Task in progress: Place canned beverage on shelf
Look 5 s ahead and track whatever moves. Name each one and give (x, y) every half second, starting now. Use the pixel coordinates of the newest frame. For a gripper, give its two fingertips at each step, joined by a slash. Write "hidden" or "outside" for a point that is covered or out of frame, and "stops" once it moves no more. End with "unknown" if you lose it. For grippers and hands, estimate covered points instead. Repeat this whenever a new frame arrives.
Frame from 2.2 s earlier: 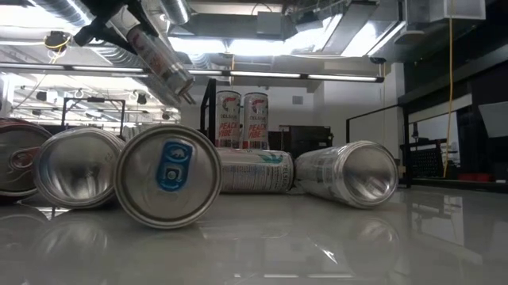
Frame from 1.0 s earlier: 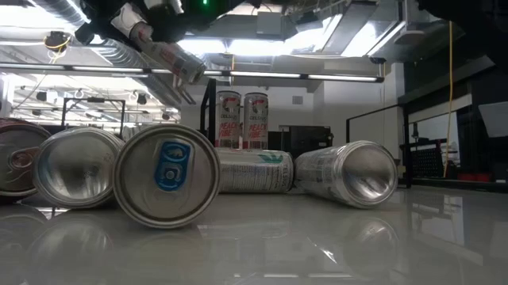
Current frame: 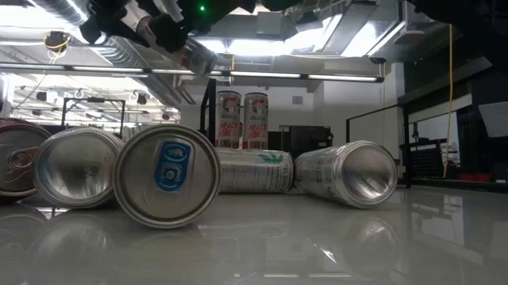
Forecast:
white Celsius Peach Vibe can: (176, 46) (182, 46) (188, 46) (189, 44) (190, 43) (199, 20) hidden hidden (335, 56) (322, 77) (314, 101)
robot's left gripper: (151, 46)/(166, 29) (159, 48)/(175, 32) (162, 45)/(177, 28) (161, 46)/(176, 28) (159, 46)/(181, 20) (154, 22)/outside (145, 15)/outside (149, 23)/outside (161, 42)/(179, 15) (186, 58)/(205, 35) (207, 48)/(225, 25)
robot's right gripper: (161, 44)/(183, 32) (167, 57)/(186, 42) (170, 55)/(185, 44) (170, 54)/(184, 43) (170, 56)/(184, 44) (183, 34)/(197, 25) outside outside (319, 31)/(328, 45) (302, 66)/(310, 77) (293, 97)/(302, 103)

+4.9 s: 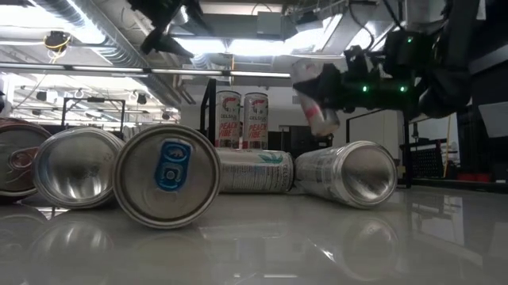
white Celsius Peach Vibe can: (315, 97) (310, 115) (305, 108) (300, 102) (296, 101) (289, 97) (285, 96) (287, 96) (289, 95) (291, 94) (293, 88)
robot's left gripper: (196, 56)/(215, 34) (249, 50)/(263, 24) (271, 65)/(287, 43) (275, 73)/(295, 49) (271, 78)/(292, 53) (269, 80)/(291, 54) (266, 82)/(286, 60) (267, 80)/(283, 64) (268, 80)/(284, 64) (272, 77)/(286, 61) (273, 75)/(284, 61)
robot's right gripper: (295, 88)/(304, 94) (289, 103)/(299, 109) (287, 101)/(295, 107) (284, 97)/(291, 102) (277, 90)/(282, 96) (271, 83)/(276, 90) (267, 84)/(272, 91) (266, 86)/(272, 92) (265, 90)/(271, 98) (280, 69)/(284, 81) (302, 50)/(304, 66)

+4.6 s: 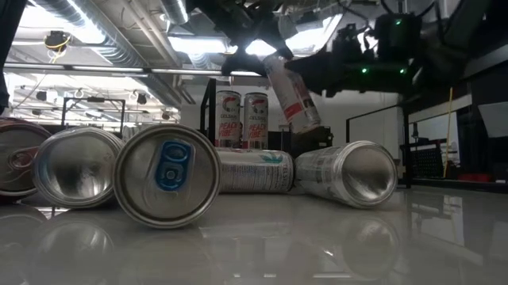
white Celsius Peach Vibe can: (291, 93) (293, 86) (291, 83) (275, 96) (259, 108) (252, 115) stops
robot's left gripper: (274, 76)/(287, 59) (273, 75)/(283, 62) (278, 66)/(287, 53) (276, 73)/(282, 60) (256, 88)/(261, 80) (249, 93)/(253, 84) (249, 93)/(254, 83) (247, 84)/(253, 74) (239, 49)/(244, 36) (207, 18)/(212, 1) (202, 14)/outside
robot's right gripper: (285, 65)/(289, 78) (306, 48)/(308, 66) (316, 45)/(316, 66) (327, 19)/(325, 45) (332, 10)/(329, 37) (332, 11)/(329, 38) (332, 11)/(329, 38) (333, 6)/(328, 36) outside/(310, 26) (278, 19)/(282, 46) (248, 10)/(251, 34)

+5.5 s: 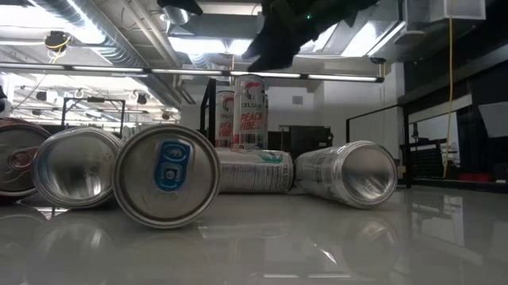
white Celsius Peach Vibe can: (250, 117) (250, 117) (250, 117) (270, 111) (279, 115) (280, 124) (281, 126) (281, 127) stops
robot's left gripper: (202, 14)/outside (202, 15)/outside (200, 16)/outside (200, 16)/outside (200, 17)/(206, 1) (200, 17)/(206, 1) (200, 17)/(206, 1) (200, 17)/(206, 1) (200, 17)/(206, 1) (200, 17)/(206, 1) (194, 21)/(202, 2)
robot's right gripper: (241, 57)/(247, 71) (240, 79)/(246, 89) (239, 88)/(243, 94) (262, 80)/(266, 87) (277, 88)/(281, 94) (271, 100)/(275, 105) (272, 102)/(276, 106) (272, 106)/(276, 109) (272, 106)/(276, 110) (272, 107)/(277, 111) (279, 94)/(285, 97)

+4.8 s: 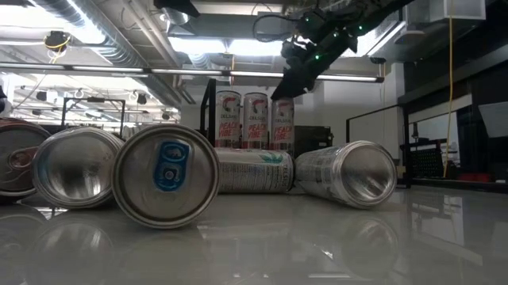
silver-white can with red patch: (346, 173) (346, 173) (346, 173) (346, 173) (346, 173) (346, 173) (346, 173) (348, 174) (363, 174) (392, 176) (367, 85)
robot's left gripper: (199, 17)/(206, 0) (179, 26)/(187, 6) (180, 15)/outside (182, 6)/outside outside outside outside outside outside outside outside
robot's right gripper: (272, 98)/(278, 101) (284, 80)/(289, 85) (280, 42)/(282, 55) (306, 5)/(302, 41) (311, 1)/(320, 41) (314, 37)/(345, 60) (292, 121)/(334, 139) (302, 155)/(342, 170) (314, 180)/(352, 193) (345, 189)/(359, 192) (325, 79)/(321, 102)

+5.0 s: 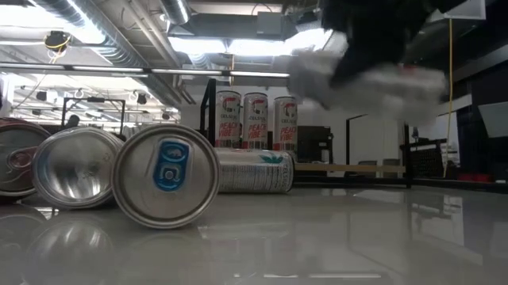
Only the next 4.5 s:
silver-white can with red patch: (367, 85) hidden hidden hidden hidden hidden hidden hidden hidden (364, 5)
robot's right gripper: (325, 79)/(321, 102) outside outside outside outside outside outside outside outside outside/(369, 11)

